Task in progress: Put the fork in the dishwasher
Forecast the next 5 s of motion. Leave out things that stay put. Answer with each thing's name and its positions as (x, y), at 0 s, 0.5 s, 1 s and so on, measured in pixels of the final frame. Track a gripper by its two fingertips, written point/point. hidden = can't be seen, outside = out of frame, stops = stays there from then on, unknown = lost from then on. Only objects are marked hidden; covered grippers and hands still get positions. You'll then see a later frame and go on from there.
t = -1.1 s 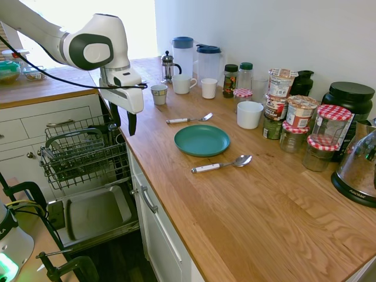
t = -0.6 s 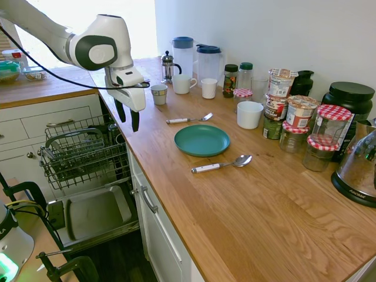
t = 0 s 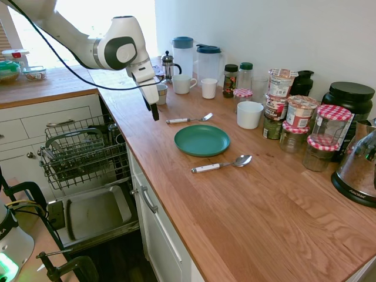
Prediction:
white-handled fork: (189, 119) (189, 119) (189, 119) (189, 119) (189, 119) (182, 116) (167, 109) (152, 102) (117, 105) (70, 113) (52, 123)
gripper: (155, 119)/(149, 110) (171, 120)/(167, 111) (177, 125)/(174, 116) (177, 125)/(174, 116) (174, 124)/(172, 118) (173, 122)/(172, 119) (169, 120)/(169, 119) (150, 102)/(149, 101) (91, 95)/(90, 94) (47, 99)/(45, 98) (35, 117)/(33, 116)

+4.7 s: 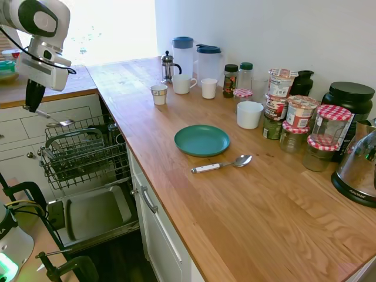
white-handled fork: (49, 116) (55, 129) (60, 133) (62, 133) (64, 132) (66, 132) (66, 132) (69, 134) (71, 136) (76, 143) (78, 149)
gripper: (33, 108)/(32, 107) (41, 121)/(40, 120) (55, 126)/(53, 126) (54, 122)/(53, 122) (62, 124)/(61, 124) (64, 127)/(63, 127) (63, 125)/(62, 125) (63, 126)/(62, 126) (69, 130)/(68, 130) (73, 128)/(72, 128) (76, 124)/(71, 123)

